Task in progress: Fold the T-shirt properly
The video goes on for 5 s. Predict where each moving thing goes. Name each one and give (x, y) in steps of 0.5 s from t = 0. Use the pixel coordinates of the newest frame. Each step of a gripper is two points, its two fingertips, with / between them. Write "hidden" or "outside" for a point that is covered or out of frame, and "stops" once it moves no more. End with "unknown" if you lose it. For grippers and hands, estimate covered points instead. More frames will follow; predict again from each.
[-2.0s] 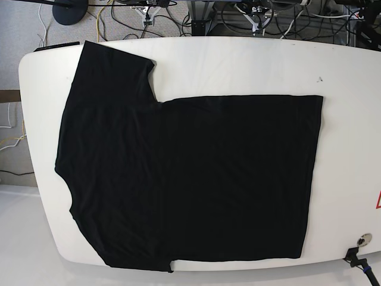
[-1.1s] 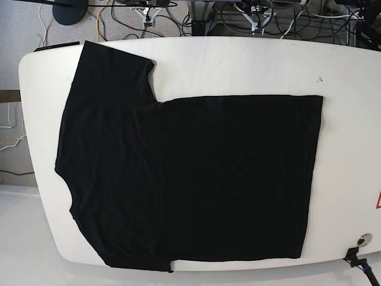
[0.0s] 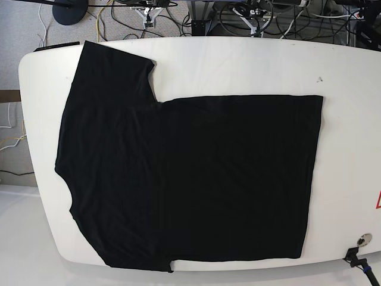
robot's left gripper: (251, 17)/(251, 17) (251, 17)/(251, 17) (257, 10)/(256, 10) (271, 1)/(271, 1) outside (317, 32)/(316, 32) (322, 69)/(321, 69) (325, 80)/(320, 79) (332, 99)/(319, 97) (337, 108)/(324, 107) (335, 108)/(323, 107)
robot's right gripper: (157, 4)/(157, 4) (157, 5)/(157, 5) outside outside outside (104, 24)/(104, 24) (97, 71)/(96, 71) (93, 78)/(92, 78) (71, 85)/(53, 86) (61, 87)/(44, 90) (89, 69)/(82, 73)

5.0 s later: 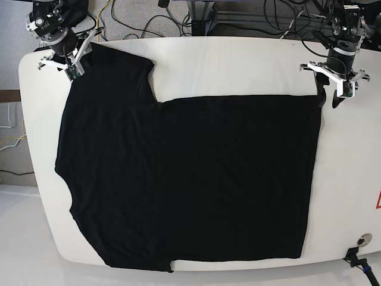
robot's left gripper: (335, 108)/(323, 107) (332, 109)/(321, 107) (322, 92)/(314, 91) (319, 94)/(308, 93) (320, 96)/(308, 94) (324, 100)/(313, 98) (337, 100)/(318, 98) (338, 107)/(319, 103) (325, 108)/(306, 104) (315, 108)/(301, 106) (307, 108)/(307, 108)
robot's right gripper: (89, 69)/(82, 73) (93, 68)/(85, 72) (93, 68)/(85, 72) (92, 70)/(83, 74) (90, 71)/(81, 76) (96, 71)/(87, 74) (94, 69)/(79, 73) (88, 71)/(71, 73) (88, 70)/(71, 72) (83, 69)/(67, 71) (81, 69)/(67, 70)

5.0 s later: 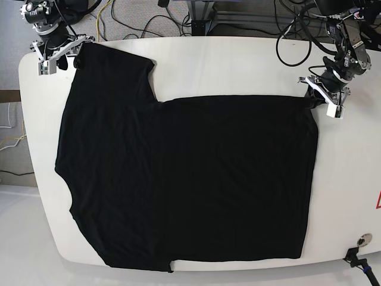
black T-shirt: (176, 169) (176, 169) (176, 169) (176, 169) (176, 169) (176, 164) (179, 151) (181, 146) (183, 159) (187, 168) (189, 173)
robot's left gripper: (307, 108)/(307, 108) (307, 108)/(307, 108) (307, 108)/(307, 108) (307, 108)/(307, 108) (307, 108)/(307, 108) (308, 101)/(307, 101) (316, 75)/(316, 75) (307, 92)/(307, 92) (297, 130)/(297, 130) (329, 125)/(328, 125) (311, 156)/(311, 156)
robot's right gripper: (81, 69)/(67, 70) (85, 64)/(67, 61) (85, 64)/(69, 59) (97, 63)/(80, 59) (104, 62)/(90, 60) (96, 51)/(95, 51) (97, 27)/(97, 27) (90, 48)/(90, 48) (83, 102)/(82, 102) (81, 115)/(81, 115) (81, 131)/(81, 131)

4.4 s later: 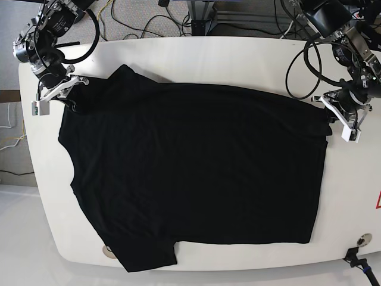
black T-shirt: (186, 167) (188, 172) (190, 176) (192, 180) stops
robot's left gripper: (325, 122)/(325, 122) (313, 152)/(312, 152) (314, 163)/(313, 163) (329, 159)/(329, 159) (323, 159)/(323, 159) (327, 173)/(320, 174) (352, 164)/(333, 163) (336, 160)/(316, 154) (336, 159)/(316, 152) (332, 159)/(313, 152) (328, 152)/(309, 147)
robot's right gripper: (82, 113)/(81, 113) (81, 129)/(81, 129) (84, 143)/(83, 143) (82, 153)/(81, 153) (92, 156)/(91, 156) (90, 169)/(86, 168) (73, 143)/(51, 143) (76, 115)/(53, 115) (96, 115)/(74, 117) (87, 116)/(77, 116) (83, 116)/(81, 116)

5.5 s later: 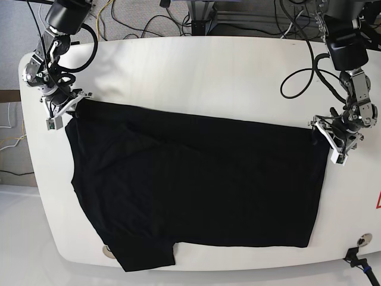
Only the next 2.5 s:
black T-shirt: (191, 181) (190, 182) (191, 162) (192, 142) (193, 123) (195, 121)
robot's left gripper: (331, 149)/(313, 145) (330, 149)/(313, 146) (322, 142)/(319, 141) (329, 94)/(326, 93) (324, 65)/(321, 63) (332, 67)/(316, 58)
robot's right gripper: (84, 116)/(82, 116) (84, 116)/(82, 116) (85, 111)/(83, 111) (79, 73)/(76, 74) (74, 60)/(72, 61) (82, 59)/(66, 62)

